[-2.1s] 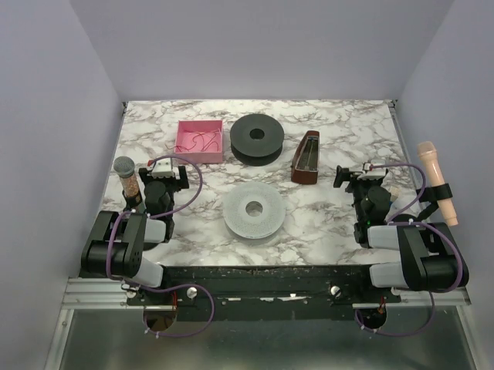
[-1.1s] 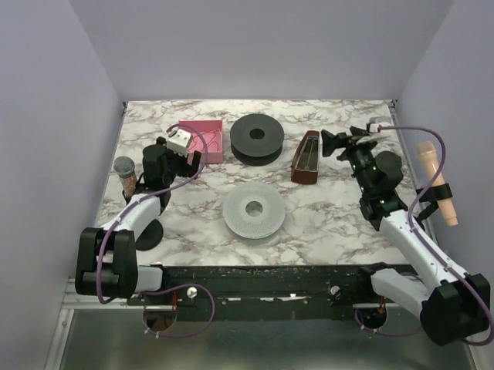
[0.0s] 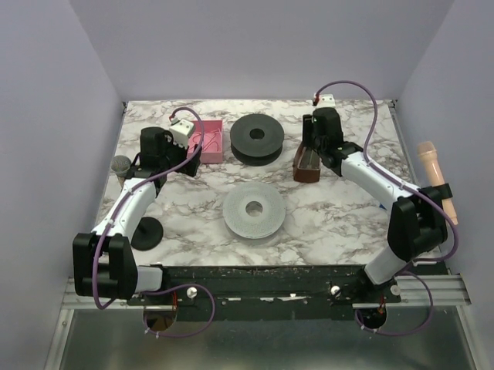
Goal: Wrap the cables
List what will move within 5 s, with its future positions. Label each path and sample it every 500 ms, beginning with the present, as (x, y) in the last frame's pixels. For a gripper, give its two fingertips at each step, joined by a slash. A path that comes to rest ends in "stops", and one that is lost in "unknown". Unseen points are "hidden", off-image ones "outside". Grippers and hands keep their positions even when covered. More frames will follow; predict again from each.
brown wooden metronome: (308, 155) (345, 137) (352, 131) stops
thin red cable: (198, 142) (198, 142) (198, 142) (198, 142) (198, 142) (198, 142) (198, 142) (196, 136) (195, 121) (205, 135) (201, 130)
thin white cable: (204, 142) (204, 142) (204, 142) (204, 142) (204, 142) (204, 142) (204, 142) (204, 140) (213, 141) (219, 148) (219, 150)
robot's left gripper: (176, 151)/(200, 162) (176, 146)/(199, 156) (176, 142)/(199, 151) (183, 123)/(197, 137) (191, 138)/(198, 146) (188, 142)/(192, 147) (188, 147)/(188, 147) (192, 103)/(192, 103) (185, 76)/(185, 76) (182, 84)/(182, 84) (163, 64)/(163, 64)
robot's right gripper: (308, 133)/(323, 132) (349, 110)/(363, 110) (342, 106)/(368, 106) (345, 87)/(374, 83) (330, 83)/(360, 72) (324, 87)/(353, 75) (324, 87)/(353, 74) (298, 94)/(325, 75) (226, 106)/(242, 79) (204, 110)/(219, 88) (233, 135)/(248, 120)

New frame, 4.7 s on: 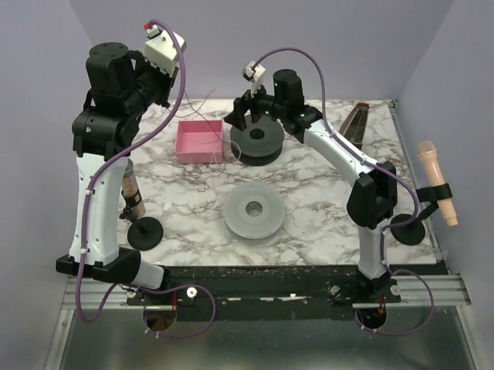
thin red cable: (201, 128) (202, 132) (211, 141) (227, 153) (247, 128) (267, 106) (268, 103) (271, 108) (274, 113) (278, 121) (282, 149)
robot's left gripper: (175, 75)/(175, 75) (168, 66)/(168, 66) (198, 96)/(198, 96) (212, 113)/(212, 113) (218, 119)/(230, 140) (252, 124)/(262, 145) (267, 127)/(272, 136) (266, 122)/(273, 133) (265, 118)/(271, 125) (254, 135)/(254, 135) (250, 162)/(250, 162)
robot's right gripper: (223, 119)/(238, 101) (236, 143)/(249, 127) (234, 124)/(245, 91) (213, 108)/(214, 106) (240, 77)/(240, 77) (264, 49)/(264, 49) (270, 43)/(270, 43) (274, 44)/(274, 44) (269, 51)/(269, 51) (318, 56)/(318, 56) (284, 133)/(302, 123)

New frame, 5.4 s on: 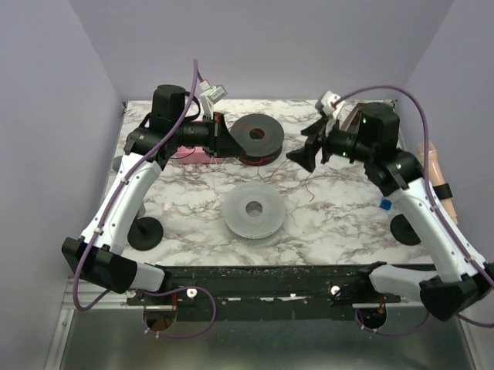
robot's left gripper: (246, 153)/(246, 153) (246, 150)/(246, 150) (245, 149)/(245, 149) (244, 150)/(244, 150) (211, 134)/(229, 150) (234, 142)/(235, 173) (241, 158)/(241, 163) (241, 163)/(241, 163) (240, 165)/(240, 165) (250, 159)/(250, 173) (253, 160)/(253, 169)
robot's right gripper: (286, 155)/(300, 133) (253, 178)/(259, 149) (253, 155)/(254, 153) (253, 155)/(253, 155) (262, 153)/(262, 153) (244, 160)/(244, 160) (244, 165)/(244, 165) (250, 165)/(250, 157) (253, 160)/(253, 160) stops

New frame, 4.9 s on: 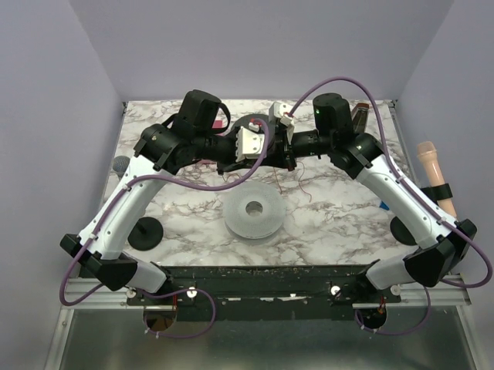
thin red cable: (272, 166) (272, 166) (269, 168) (252, 176) (248, 178) (247, 178) (244, 174) (237, 174) (232, 156) (229, 116) (227, 159)
light grey spool: (254, 210) (254, 210) (254, 210) (254, 210) (254, 210) (253, 210) (252, 203) (253, 191) (254, 196) (258, 200) (257, 208)
robot's left gripper: (254, 162)/(254, 169) (253, 159)/(253, 166) (253, 161)/(253, 161) (228, 151)/(228, 151) (222, 150)/(222, 150) (222, 150)/(222, 150) (219, 137)/(219, 137) (220, 135)/(220, 135) (230, 161)/(230, 161) outside (225, 102)/(225, 102)
robot's right gripper: (254, 162)/(254, 162) (255, 162)/(255, 162) (256, 162)/(256, 160) (276, 169)/(289, 159) (272, 194)/(283, 193) (272, 196)/(274, 197) (271, 187)/(271, 187) (271, 198)/(271, 198) (270, 202)/(270, 202) (268, 205)/(268, 205) (270, 211)/(270, 211)

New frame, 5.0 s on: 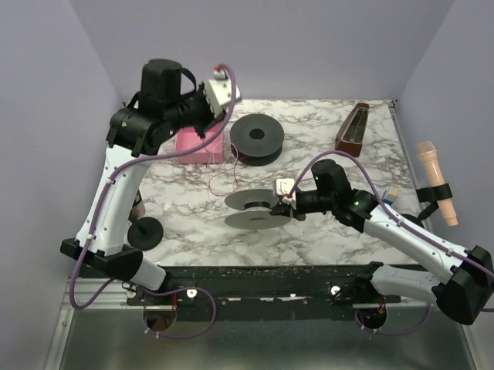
thin red cable: (227, 163) (230, 182) (230, 193) (231, 195) stops
light grey spool: (257, 209) (258, 208) (262, 207) (269, 207) (272, 207) (272, 207) (270, 210) (268, 213) (265, 217) stops
robot's left gripper: (229, 119)/(229, 119) (240, 195)/(240, 195) (249, 198)/(249, 198) (254, 194)/(254, 194) (256, 192)/(256, 192) (257, 193)/(257, 193) (256, 191)/(256, 191) (255, 202)/(255, 202) (255, 204)/(255, 204) (252, 205)/(252, 205) (263, 199)/(263, 199)
robot's right gripper: (269, 211)/(269, 211) (269, 211)/(269, 211) (267, 210)/(267, 204) (266, 210)/(266, 203) (268, 194)/(275, 171) (283, 203)/(292, 191) (285, 199)/(286, 199) (281, 201)/(281, 201) (277, 204)/(277, 203) (276, 202)/(276, 200) (272, 209)/(273, 198)

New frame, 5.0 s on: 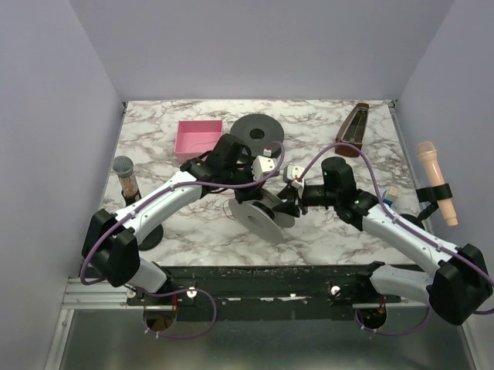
light grey spool: (262, 214) (262, 212) (266, 214) (269, 214) (270, 215) (272, 214) (273, 212) (274, 210) (271, 210) (269, 208) (269, 207)
robot's left gripper: (262, 199)/(262, 199) (264, 197)/(264, 197) (264, 202)/(264, 202) (267, 200)/(267, 200) (269, 197)/(269, 197) (269, 199)/(269, 199) (270, 199)/(270, 199) (266, 187)/(269, 199) (257, 168)/(263, 192) (266, 176)/(268, 197) (273, 180)/(274, 197)
robot's right gripper: (272, 209)/(273, 198) (269, 203)/(271, 192) (268, 198)/(271, 187) (269, 199)/(272, 185) (274, 203)/(280, 188) (276, 201)/(281, 191) (279, 197)/(280, 196) (280, 196)/(280, 195) (278, 199)/(278, 199) (276, 192)/(276, 192) (275, 193)/(275, 192)

